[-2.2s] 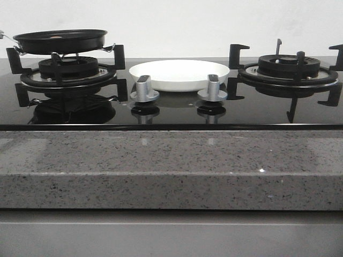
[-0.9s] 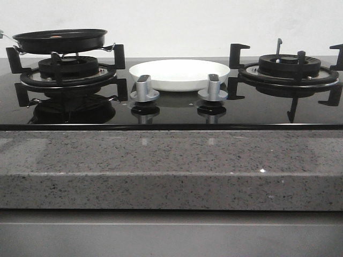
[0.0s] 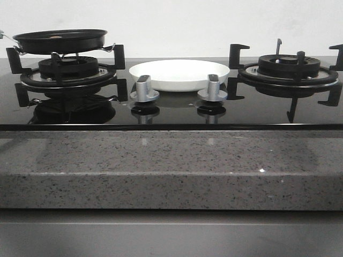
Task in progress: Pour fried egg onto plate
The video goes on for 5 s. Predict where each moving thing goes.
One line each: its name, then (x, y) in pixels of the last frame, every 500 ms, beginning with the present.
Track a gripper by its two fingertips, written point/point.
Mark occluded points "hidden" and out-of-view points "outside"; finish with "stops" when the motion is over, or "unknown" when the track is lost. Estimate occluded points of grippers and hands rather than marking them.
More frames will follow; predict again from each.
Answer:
white plate: (179, 75) (179, 75) (179, 75) (179, 75) (179, 75) (176, 76) (169, 72) (179, 19) (183, 42) (180, 69) (172, 73)
robot's right gripper: outside outside outside (282, 12)/(308, 14) (233, 48)/(250, 51) (221, 71)/(232, 73) (216, 70)/(218, 71) (237, 12)/(238, 12) (250, 33)/(251, 34) (238, 50)/(239, 50) (236, 67)/(237, 67)

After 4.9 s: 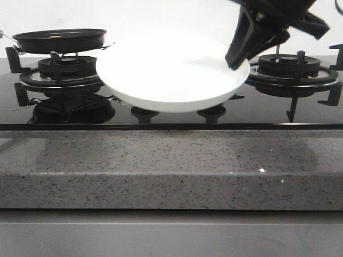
white plate: (173, 72) (171, 79) stops
black frying pan: (59, 41) (59, 41) (59, 41) (59, 41) (59, 41) (59, 41) (59, 41) (59, 41) (59, 41) (61, 39) (62, 17)
fried egg: (57, 39) (57, 39) (57, 39) (57, 39) (57, 39) (57, 39) (57, 39) (57, 39) (57, 39) hidden (61, 15)

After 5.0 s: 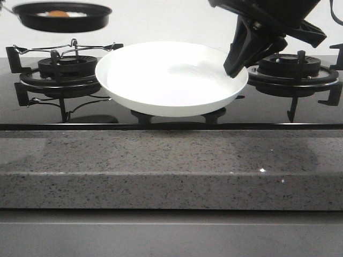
black frying pan: (62, 17) (101, 11) (140, 5) (161, 5) (140, 3) (93, 8) (63, 27) (63, 39) stops
fried egg: (61, 15) (99, 10) (137, 5) (161, 35) (170, 80) stops

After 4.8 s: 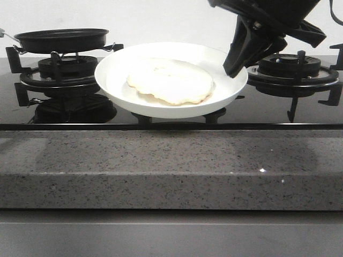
white plate: (171, 80) (171, 78) (171, 76) (170, 74) (171, 57) (176, 61) (180, 75) stops
fried egg: (170, 81) (170, 79) (170, 78) (170, 76) (168, 55) (171, 57) (175, 73) stops
robot's right gripper: (235, 66)/(237, 66) (235, 66)/(237, 66) (235, 66)/(237, 66) (234, 55)/(235, 55) (222, 25)/(224, 26) (231, 57)/(232, 57) (225, 50)/(239, 55) outside outside outside outside

